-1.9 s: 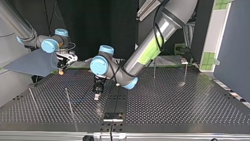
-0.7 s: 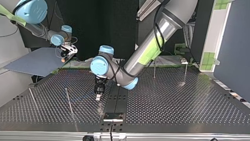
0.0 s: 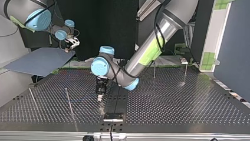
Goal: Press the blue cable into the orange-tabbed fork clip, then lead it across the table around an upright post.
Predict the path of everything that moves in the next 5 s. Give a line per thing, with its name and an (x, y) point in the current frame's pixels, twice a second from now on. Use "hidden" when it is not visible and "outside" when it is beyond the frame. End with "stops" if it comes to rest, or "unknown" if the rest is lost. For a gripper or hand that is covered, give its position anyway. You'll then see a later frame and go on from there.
blue cable: (95, 96) (95, 95) (97, 93) (98, 92) (97, 90) (96, 89) (96, 87) stops
robot's left gripper: (100, 97) (101, 95) (105, 95) (106, 92) (103, 88) (101, 87) (95, 84) (82, 89) (76, 84) stops
robot's right gripper: (68, 50) (69, 55) (69, 55) stops

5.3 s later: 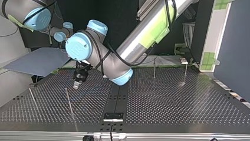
robot's left gripper: (78, 84) (82, 86) (82, 86) (83, 80) (83, 82) (84, 80) (86, 78) (93, 70) (99, 63) (106, 55) (114, 46)

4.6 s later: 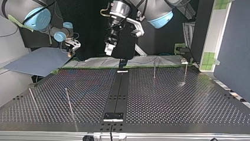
robot's left gripper: (108, 53) (116, 44) (126, 41) (128, 33) (133, 28) stops

